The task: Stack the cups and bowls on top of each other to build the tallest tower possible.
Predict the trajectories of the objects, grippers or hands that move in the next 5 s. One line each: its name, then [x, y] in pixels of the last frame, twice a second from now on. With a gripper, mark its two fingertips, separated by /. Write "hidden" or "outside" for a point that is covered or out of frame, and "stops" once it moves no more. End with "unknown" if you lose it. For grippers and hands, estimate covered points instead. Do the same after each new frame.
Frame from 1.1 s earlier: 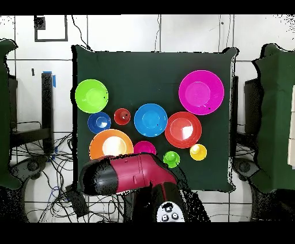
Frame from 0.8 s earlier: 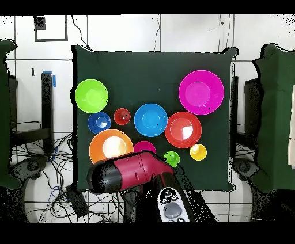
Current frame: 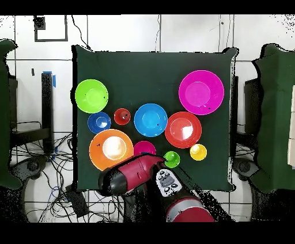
gripper: [119, 177]/[126, 171] [126, 181]/[133, 175] [135, 183]/[142, 177] [139, 176]/[145, 171] [140, 171]/[146, 166] [143, 171]/[150, 166] [144, 171]/[150, 166] [145, 168]/[151, 163] [144, 165]/[151, 160] stops

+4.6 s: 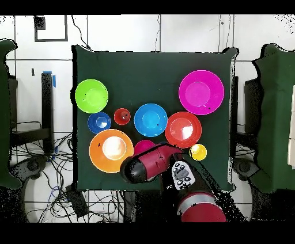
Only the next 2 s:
gripper: [143, 164]/[150, 159] [144, 164]/[151, 158] [144, 160]/[151, 154] [142, 153]/[149, 148] [140, 147]/[147, 141]

